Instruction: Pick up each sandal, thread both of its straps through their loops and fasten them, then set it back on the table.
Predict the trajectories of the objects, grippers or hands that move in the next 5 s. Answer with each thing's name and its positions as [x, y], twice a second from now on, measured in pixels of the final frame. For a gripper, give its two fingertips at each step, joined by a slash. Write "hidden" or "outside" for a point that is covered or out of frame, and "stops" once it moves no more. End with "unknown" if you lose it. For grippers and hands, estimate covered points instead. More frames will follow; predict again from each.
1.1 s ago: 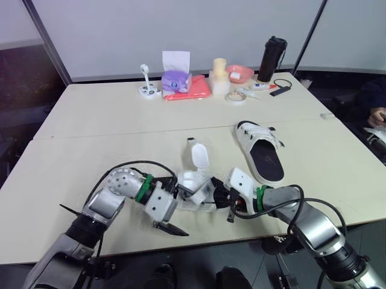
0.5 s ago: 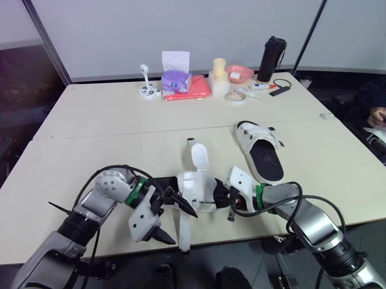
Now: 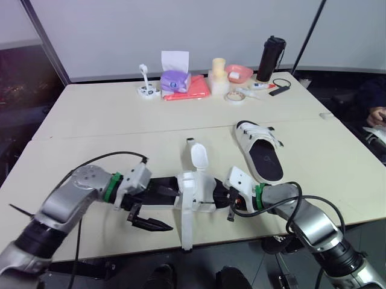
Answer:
left gripper: [180, 194]/[173, 229] [183, 218]/[185, 239] [194, 230]/[198, 237] [197, 226]/[199, 227] [196, 200]/[198, 202] [193, 175]/[194, 177] [191, 176]/[192, 177] [191, 178]/[192, 179] [193, 180]/[194, 181] [194, 177]/[195, 178] [193, 177]/[194, 178]

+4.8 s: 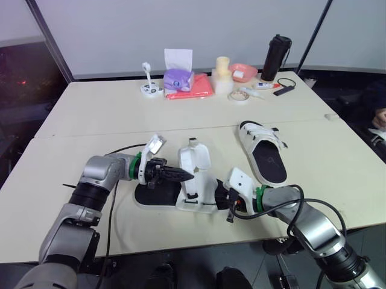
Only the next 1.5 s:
left gripper: [193, 176]/[194, 177] [192, 179]/[193, 180] [193, 186]/[193, 187] [195, 201]/[195, 202]

